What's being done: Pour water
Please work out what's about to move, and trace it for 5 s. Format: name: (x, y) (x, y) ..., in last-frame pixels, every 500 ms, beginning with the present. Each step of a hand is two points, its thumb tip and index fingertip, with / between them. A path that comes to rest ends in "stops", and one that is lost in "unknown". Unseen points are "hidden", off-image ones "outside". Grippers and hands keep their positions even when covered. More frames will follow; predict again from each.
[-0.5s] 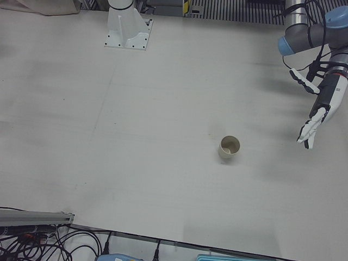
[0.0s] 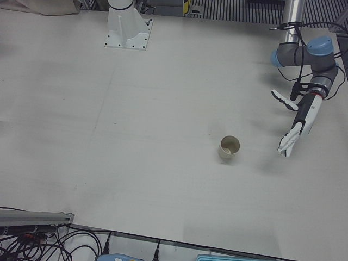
beige cup: (229, 147) (229, 147) (229, 147) (228, 147) (225, 148) (223, 148) (224, 149) (219, 145) (214, 141) (215, 141) (211, 138)
right robot hand: (272, 91)/(279, 151) (255, 105)/(263, 160) (238, 118)/(248, 170) (223, 129)/(233, 174) (216, 131)/(220, 162) (212, 135)/(212, 155) (212, 141)/(212, 155) (207, 138)/(207, 151) (202, 134)/(202, 147) (203, 133)/(203, 146) (200, 131)/(199, 143)

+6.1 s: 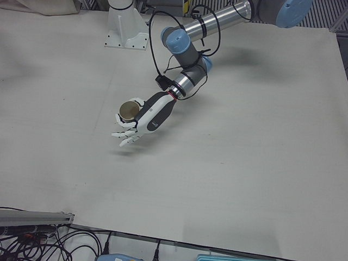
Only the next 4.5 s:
beige cup: (130, 113) (105, 104) (88, 98) (76, 93) (107, 104) (152, 118) (209, 124) (247, 128) (251, 129) (255, 130)
right robot hand: (127, 102)/(116, 115) (104, 93)/(91, 105) (88, 86)/(74, 98) (77, 81)/(61, 93) (105, 93)/(93, 105) (146, 107)/(139, 120) (199, 116)/(197, 127) (235, 123)/(236, 133) (240, 124)/(240, 134) (244, 125)/(245, 135)

